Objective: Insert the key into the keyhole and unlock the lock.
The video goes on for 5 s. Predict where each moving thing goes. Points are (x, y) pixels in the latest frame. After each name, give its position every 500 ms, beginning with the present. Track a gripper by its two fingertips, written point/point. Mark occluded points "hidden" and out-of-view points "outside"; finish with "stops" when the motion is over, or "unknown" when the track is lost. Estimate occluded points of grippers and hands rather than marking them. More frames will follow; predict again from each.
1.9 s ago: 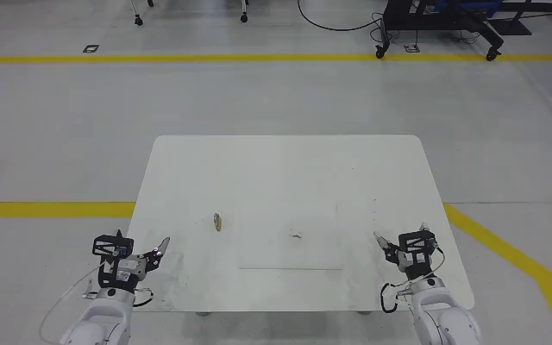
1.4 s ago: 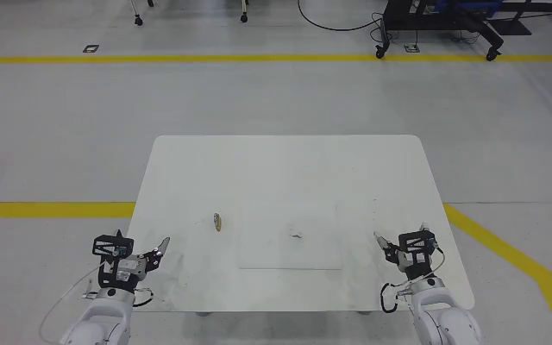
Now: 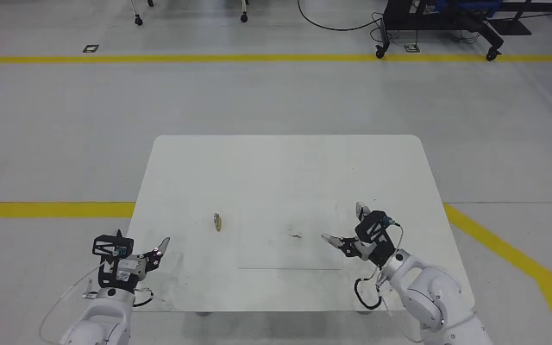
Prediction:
small silver key: (297, 236) (297, 236) (297, 236) hidden (297, 236) (297, 236) (298, 229) (313, 202) (330, 192) (329, 191) (325, 181)
robot's left gripper: (115, 233)/(171, 240) (115, 233)/(171, 240) (115, 233)/(171, 240) (115, 233)/(171, 240) (115, 233)/(171, 240) (115, 233)/(171, 240) (115, 233)/(171, 240) (115, 233)/(171, 240) (115, 233)/(171, 240) (114, 228)/(170, 234) (210, 196)/(233, 224)
robot's right gripper: (321, 239)/(358, 206) (321, 239)/(358, 206) (312, 241)/(345, 204) (275, 280)/(279, 232) (281, 259)/(286, 226) (290, 252)/(304, 218) (293, 232)/(293, 231) (304, 196)/(304, 195) (334, 186)/(334, 186) (334, 186)/(334, 186) (336, 172)/(336, 172)

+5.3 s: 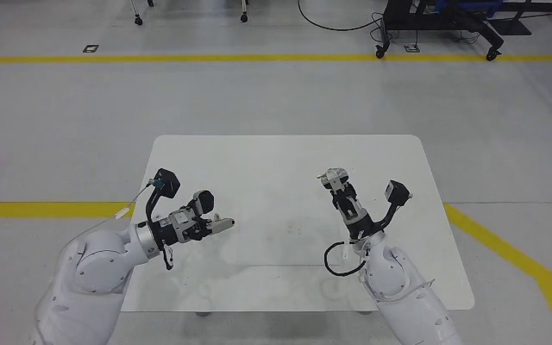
small silver key: (322, 176) (306, 185) (293, 191) (287, 193) (287, 191) (285, 189) (285, 191) (284, 195) (288, 192) (303, 178) (317, 163)
robot's left gripper: (211, 196)/(233, 225) (249, 203)/(225, 195) (276, 195)/(271, 191) (284, 193)/(283, 189) (285, 189)/(285, 189) (282, 185)/(282, 185) (281, 185)/(281, 185) (279, 189)/(279, 189) (277, 191)/(277, 191) (213, 185)/(229, 182) (195, 221)/(228, 221)
robot's right gripper: (328, 170)/(328, 170) (308, 178)/(308, 178) (292, 187)/(292, 187) (288, 185)/(288, 185) (290, 183)/(290, 183) (291, 185)/(291, 185) (286, 195)/(286, 195) (285, 194)/(287, 195) (283, 197)/(283, 197) (314, 169)/(315, 169) (321, 164)/(321, 164)

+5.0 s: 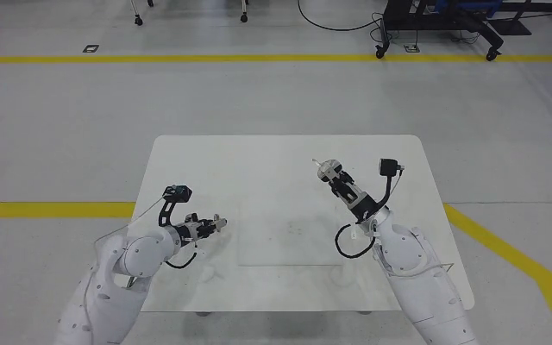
small silver key: (317, 163) (317, 163) (317, 163) (315, 164) (301, 169) (285, 171) (270, 174) (279, 167) (276, 171) (270, 178) (268, 180)
brass padlock: (217, 222) (219, 220) (229, 207) (253, 187) (267, 183) (267, 185) (268, 187) (250, 182) (250, 178) (254, 173) (257, 170)
robot's left gripper: (195, 221)/(228, 221) (219, 219)/(226, 219) (226, 202)/(227, 202) (250, 188)/(250, 188) (264, 182)/(264, 181) (269, 180)/(269, 180) (270, 180)/(270, 180) (256, 173)/(256, 173) (259, 169)/(259, 168) (259, 166)/(259, 165) (264, 162)/(264, 162)
robot's right gripper: (321, 164)/(321, 164) (321, 164)/(321, 164) (321, 164)/(321, 164) (321, 164)/(321, 164) (303, 168)/(303, 168) (285, 168)/(285, 168) (274, 173)/(274, 173) (287, 162)/(287, 162) (280, 172)/(280, 172) (271, 176)/(271, 176) (272, 176)/(272, 176)

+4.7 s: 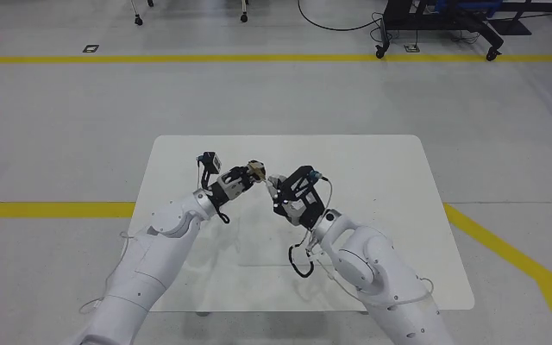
small silver key: (267, 181) (268, 179) (269, 176) (267, 173) (266, 171) (261, 172) (260, 176) (270, 180) (273, 182) stops
robot's left gripper: (263, 163)/(263, 163) (265, 162)/(265, 161) (266, 160)/(266, 159) (265, 157)/(265, 156) (266, 156)/(266, 156) (258, 155)/(258, 155) (260, 164)/(260, 163) (262, 172)/(262, 172) (261, 173)/(261, 173) (265, 176)/(265, 176) (266, 174)/(266, 173)
robot's right gripper: (265, 183)/(266, 182) (271, 176)/(271, 176) (268, 176)/(269, 175) (268, 175)/(268, 174) (266, 172)/(266, 171) (259, 177)/(286, 160) (250, 195)/(294, 158) (254, 200)/(271, 172) (272, 195)/(284, 173) (276, 186)/(276, 186) (274, 188)/(275, 187)

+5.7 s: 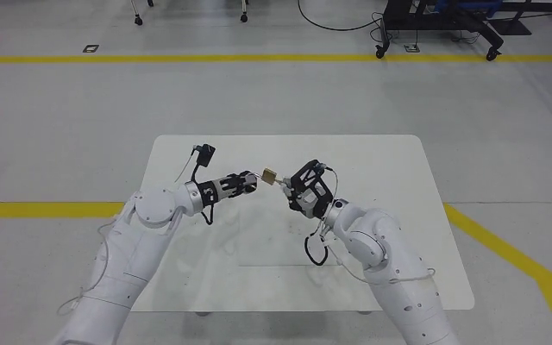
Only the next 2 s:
small silver key: (279, 182) (272, 217) (273, 230) (274, 223) (274, 223)
brass padlock: (265, 176) (260, 209) (261, 223) stops
robot's left gripper: (257, 178)/(257, 177) (256, 208)/(256, 208) (255, 224)/(265, 220) (226, 191)/(241, 180) (165, 174)/(196, 168)
robot's right gripper: (281, 185)/(282, 184) (277, 192)/(313, 166) (276, 194)/(314, 165) (276, 194)/(314, 165) (320, 169)/(360, 156)

